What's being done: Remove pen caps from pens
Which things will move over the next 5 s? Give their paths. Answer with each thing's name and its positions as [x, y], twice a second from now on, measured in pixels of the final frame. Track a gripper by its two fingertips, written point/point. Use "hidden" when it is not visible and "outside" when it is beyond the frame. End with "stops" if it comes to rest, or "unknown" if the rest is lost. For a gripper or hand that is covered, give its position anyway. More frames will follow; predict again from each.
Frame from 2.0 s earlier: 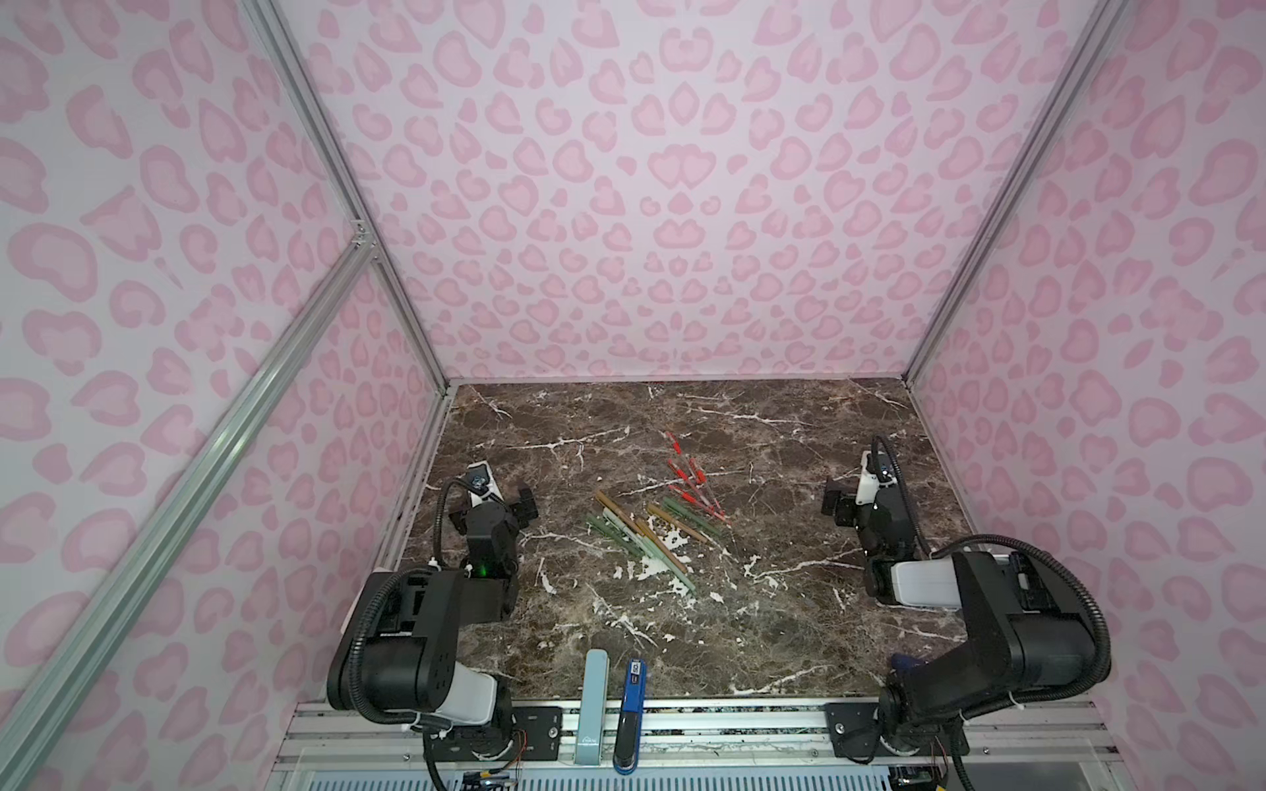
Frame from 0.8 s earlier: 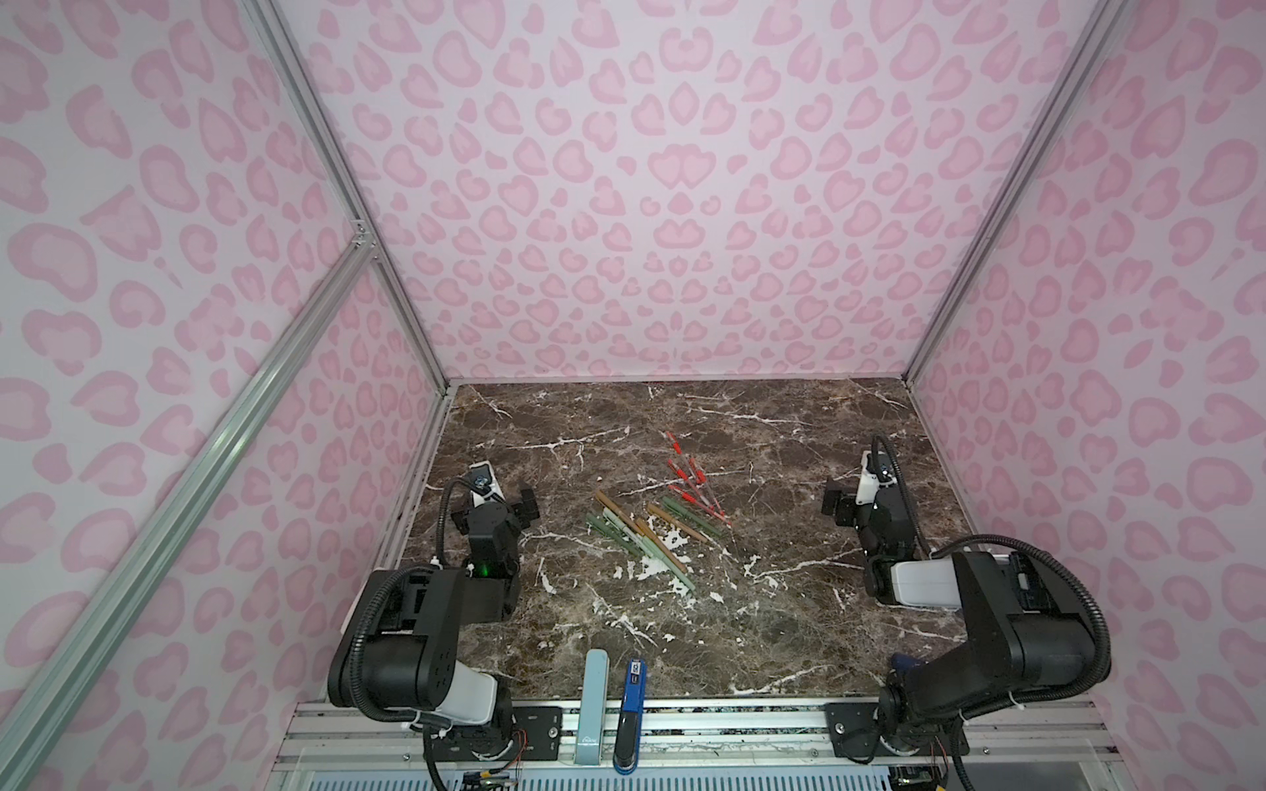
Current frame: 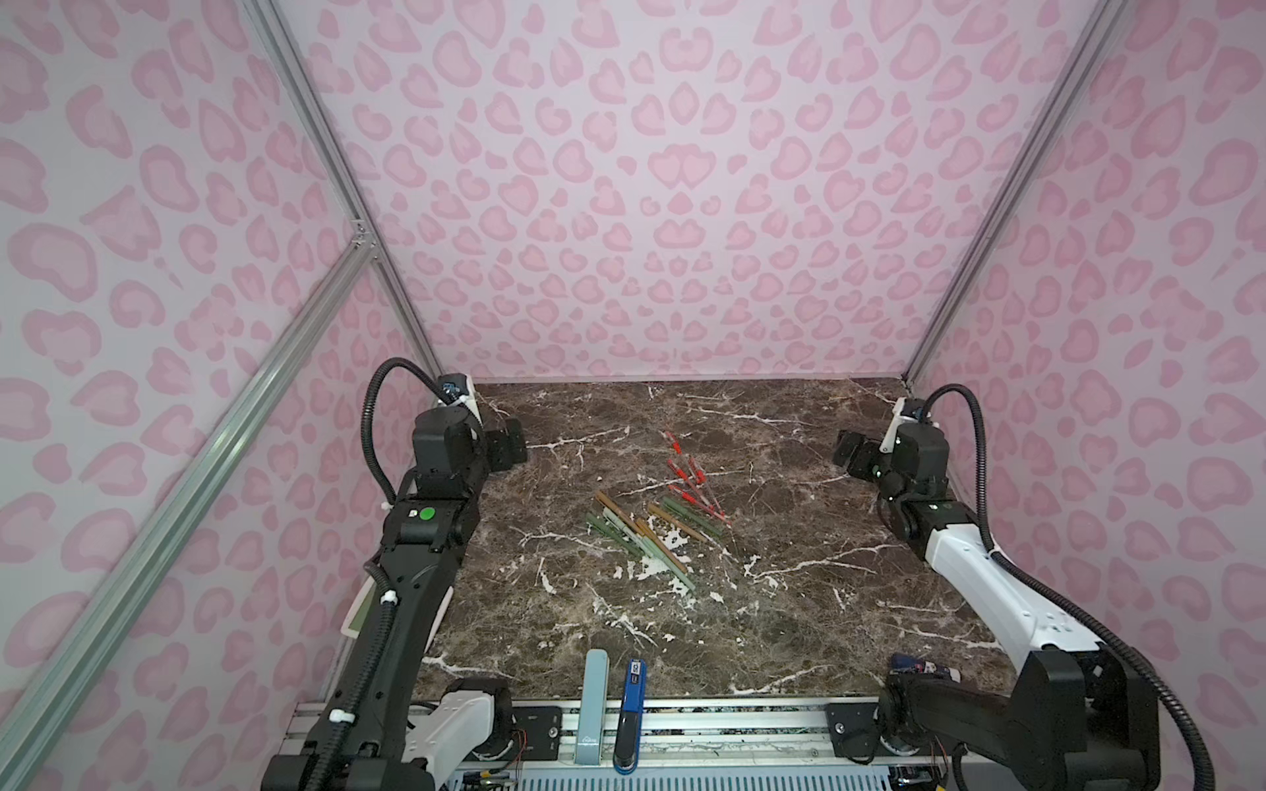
red pen: [677, 449] [677, 449] [677, 449] [677, 449] [677, 449] [667, 434] [663, 421] [647, 459] [619, 471] [611, 472] [608, 473]
red pen cap: [669, 437] hidden hidden hidden hidden hidden [655, 407] [637, 439] [611, 453] [603, 453] [599, 452]
robot's left gripper: [455, 428]/[513, 420] [474, 484]/[527, 478] [479, 485]/[531, 480] [480, 482]/[532, 477] [476, 481]/[528, 474] [471, 471]/[524, 464] [481, 396]/[529, 385] [568, 437]/[592, 421] [596, 443]/[615, 435] [601, 440]/[607, 437] [601, 437]/[603, 436]
robot's right gripper: [839, 433]/[888, 449] [714, 430]/[753, 422] [671, 434]/[691, 426] [675, 451]/[689, 446] [674, 452]/[679, 449] [667, 441]/[670, 439] [665, 431]/[668, 430] [646, 465]/[649, 463] [614, 465]/[618, 463] [604, 468]/[607, 466] [599, 473]/[610, 467]

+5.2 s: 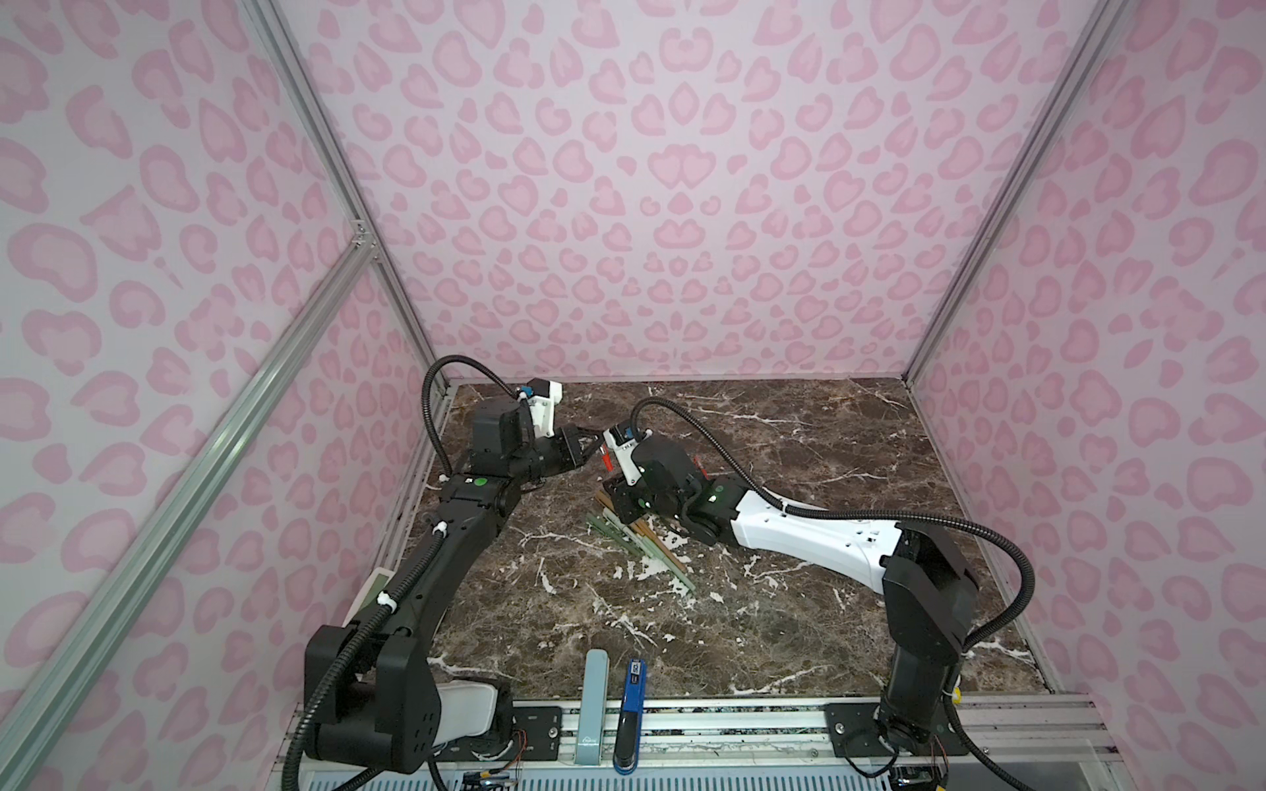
red pen: [609, 473] [608, 481] [644, 486] [706, 488] [787, 482] [799, 494] [801, 498] [801, 493] [799, 486] [783, 481] [773, 479]
red pen cap: [599, 451] [593, 455] hidden hidden hidden [524, 475] [527, 473] [536, 469] stops
robot's left gripper: [601, 436]/[604, 435] [594, 442]/[597, 441] [547, 419]/[550, 418] [518, 427]/[522, 426] [525, 449]/[528, 447] [523, 469]/[526, 468] [519, 472]/[524, 471] [510, 471]/[529, 466] [511, 462]/[534, 456] [503, 480]/[549, 474] [493, 482]/[540, 475]
robot's right gripper: [604, 486]/[612, 481] [608, 491]/[611, 489] [644, 529]/[647, 527] [705, 500]/[708, 498] [782, 501]/[785, 501] [798, 518]/[801, 518] [799, 522]/[802, 522] [799, 516]/[803, 516] [797, 506]/[801, 506] [789, 486]/[793, 486] [775, 479]/[780, 479]

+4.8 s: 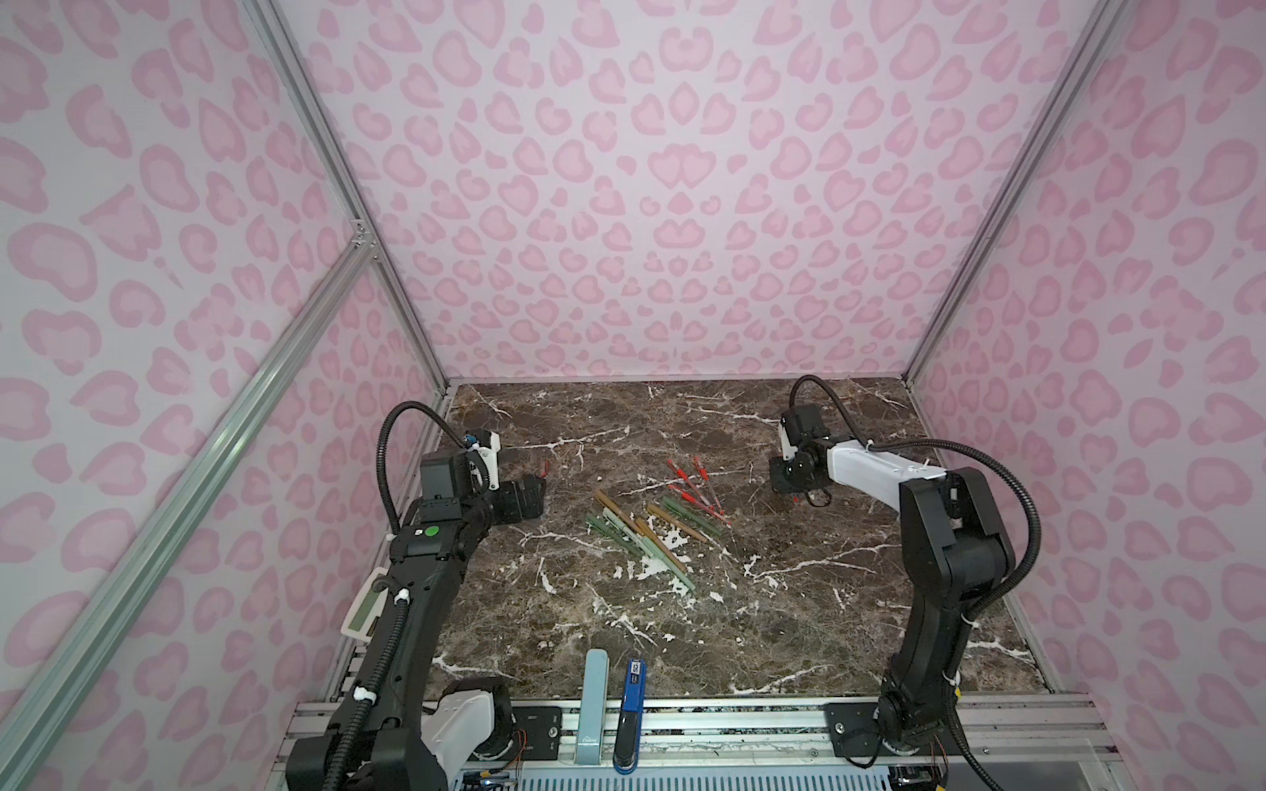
red pen: [704, 481] [704, 481] [704, 481] [704, 481] [704, 481] [711, 477] [715, 467] [672, 470] [602, 482] [582, 490] [567, 496]
red pen cap: [694, 465] [694, 465] [694, 465] [694, 465] [694, 465] [705, 461] [710, 449] [664, 450] [591, 462] [570, 473] [555, 480]
robot's left gripper: [497, 489]/[544, 483] [492, 477]/[539, 471] [489, 473]/[536, 466] [489, 473]/[536, 466] [489, 473]/[536, 466] [489, 474]/[535, 466] [496, 469]/[540, 461] [518, 471]/[555, 461] [534, 471]/[561, 462] [545, 470]/[561, 464] [553, 467]/[557, 466]
robot's right gripper: [782, 482]/[785, 482] [768, 476]/[780, 476] [759, 462]/[774, 461] [715, 486]/[727, 484] [709, 491]/[718, 489] [718, 487]/[721, 486] [725, 481]/[727, 481] [679, 483]/[681, 482] [606, 500]/[609, 499] [575, 508]/[577, 507] [570, 509]/[572, 507]

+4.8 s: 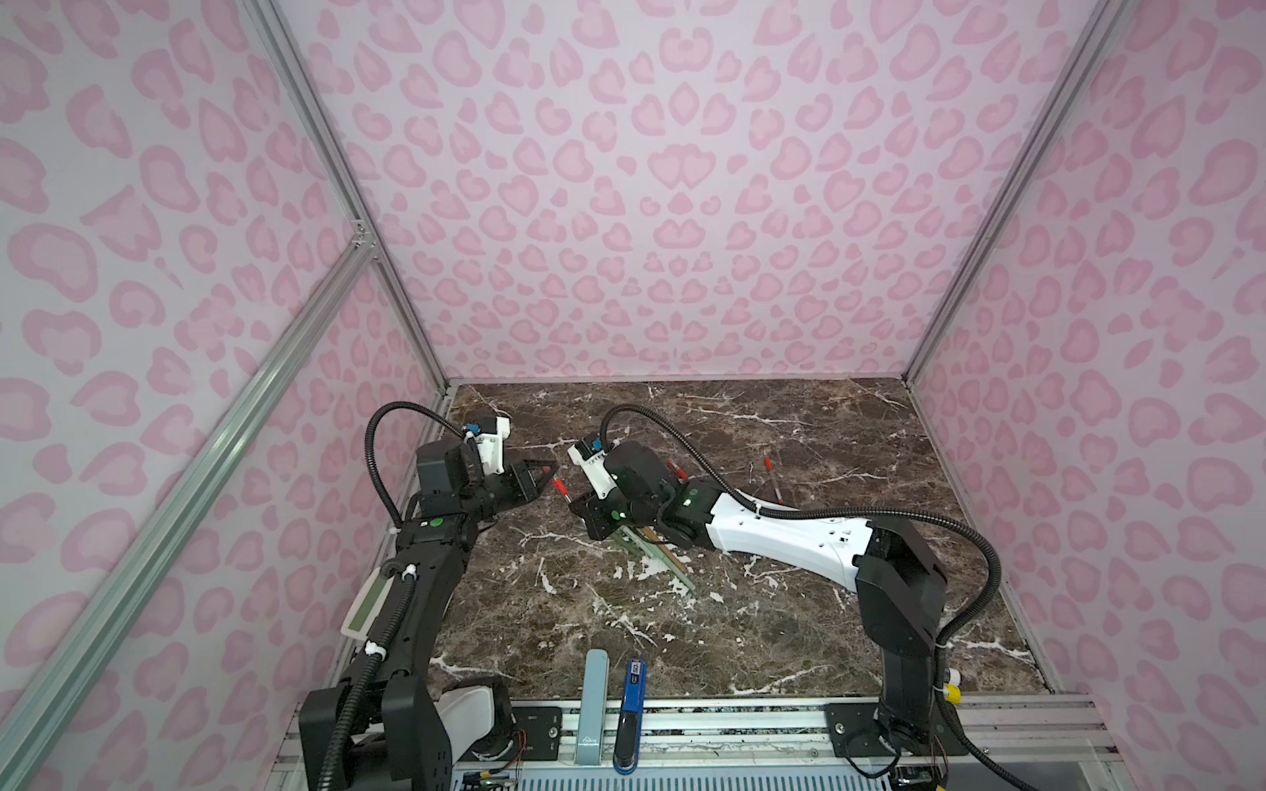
red pen: [568, 496] [564, 494] [563, 494] [571, 504] [608, 523] [681, 507] [753, 480] [781, 475] stops
robot's left gripper: [550, 467]/[556, 465] [552, 466]/[554, 465] [551, 465]/[553, 464] [558, 477]/[560, 476] [544, 462]/[547, 461] [524, 439]/[527, 438] [550, 443]/[553, 442] [558, 460]/[561, 460] [569, 453]/[572, 454] [562, 457]/[566, 458] [554, 463]/[562, 464]
robot's right gripper: [571, 507]/[573, 506] [562, 507]/[572, 500] [559, 505]/[561, 503] [573, 519]/[576, 518] [618, 549]/[621, 548] [675, 516]/[677, 515] [763, 489]/[766, 489] [781, 491]/[784, 490] [787, 485]/[790, 485] [780, 464]/[783, 464] [783, 473]/[786, 473]

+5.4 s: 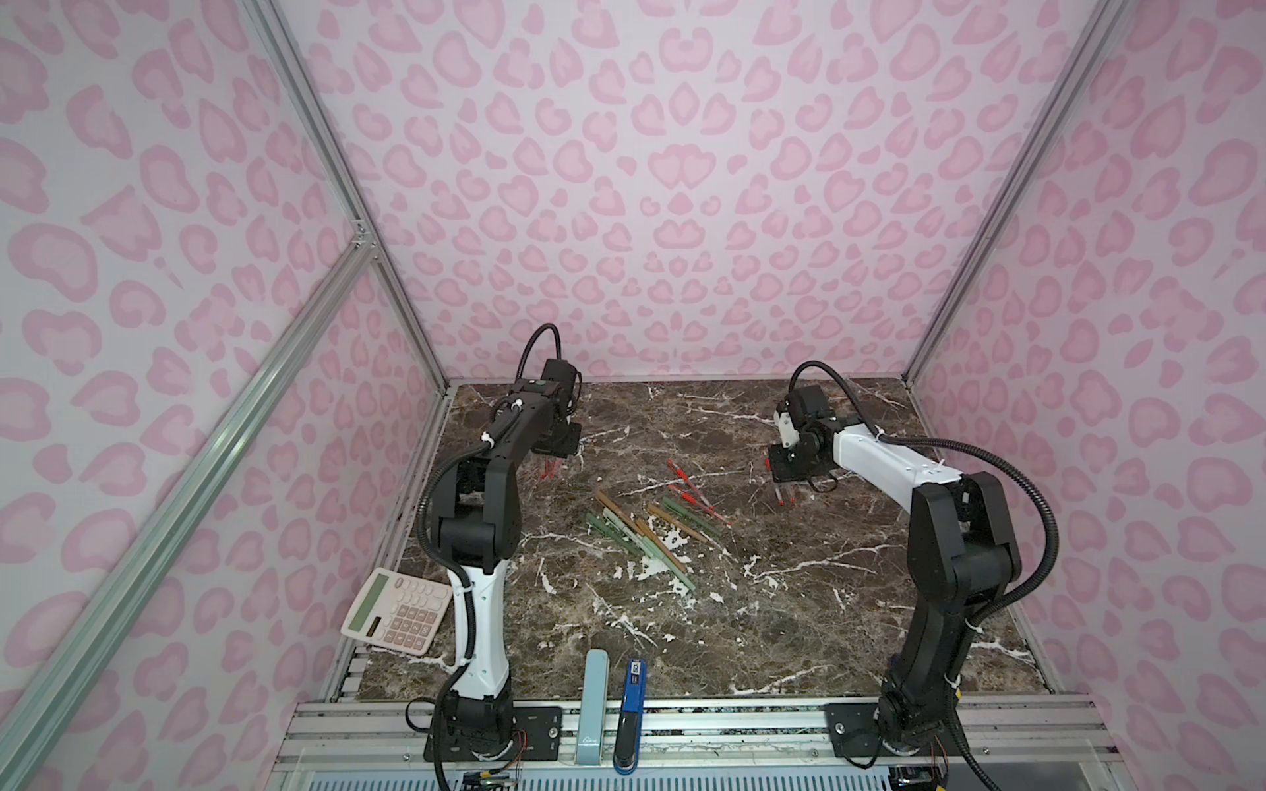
red pen: [684, 477] [684, 477] [684, 477] [684, 477] [684, 477] [684, 477] [684, 477] [687, 470] [677, 448] [658, 442] [642, 448]
red pen cap: [672, 465] [672, 465] [672, 465] [672, 465] [672, 465] [672, 465] [672, 465] hidden [665, 425] [650, 425] [635, 431]
robot's left gripper: [550, 450]/[562, 452] [525, 453]/[566, 456] [523, 476]/[571, 476] [509, 471]/[558, 468] [511, 477]/[559, 474] [514, 477]/[561, 474] [515, 477]/[562, 474] [517, 477]/[564, 474] [534, 473]/[578, 468] [588, 437]/[618, 417] [631, 436]/[658, 425]
robot's right gripper: [779, 473]/[781, 472] [758, 470]/[761, 470] [751, 469]/[754, 469] [751, 474]/[759, 473] [744, 466]/[757, 465] [701, 476]/[712, 472] [687, 485]/[696, 481] [694, 483]/[697, 482] [692, 459]/[694, 458] [661, 464]/[663, 463] [638, 460]/[640, 459]

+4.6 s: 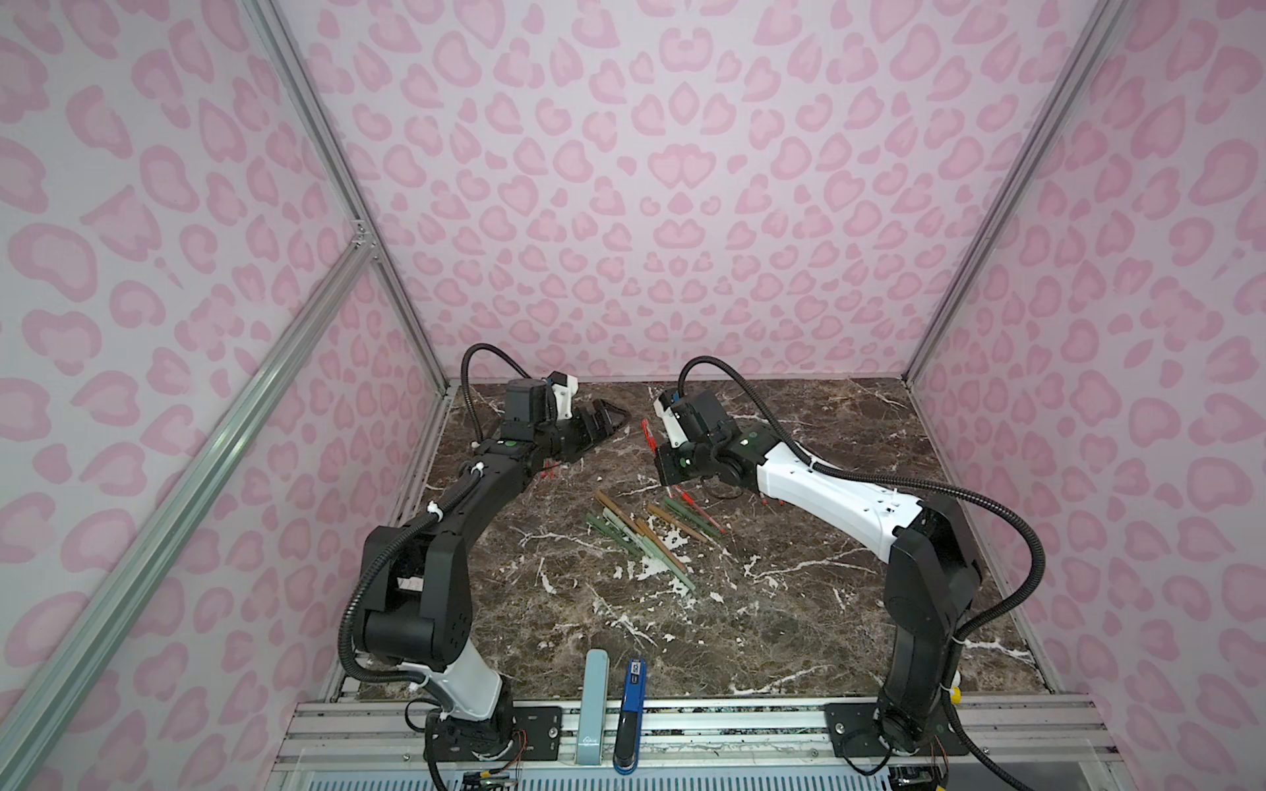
red pen: [653, 443] [638, 450] [625, 454] [622, 456] [621, 457] [621, 457] [620, 457] [619, 462] [659, 487] [693, 471] [724, 469]
red pen cap: [645, 425] [631, 433] [619, 438] [616, 437] [615, 437] [615, 438] [614, 439] [610, 443] [591, 419] hidden hidden
robot's left gripper: [603, 435]/[630, 416] [629, 432]/[657, 422] [614, 425]/[633, 418] [618, 424]/[620, 423] [618, 423]/[621, 422] [619, 423]/[622, 422] [621, 429]/[624, 428] [615, 433]/[617, 431] [600, 414]/[603, 413] [579, 420]/[582, 419] [569, 450]/[573, 450]
robot's right gripper: [657, 462]/[659, 462] [634, 459]/[636, 459] [627, 467]/[629, 466] [621, 469]/[624, 469] [616, 466]/[625, 464] [618, 467]/[619, 466] [619, 467]/[621, 466] [618, 474]/[620, 473] [655, 504]/[658, 503] [692, 481]/[695, 481] [724, 476]/[727, 476]

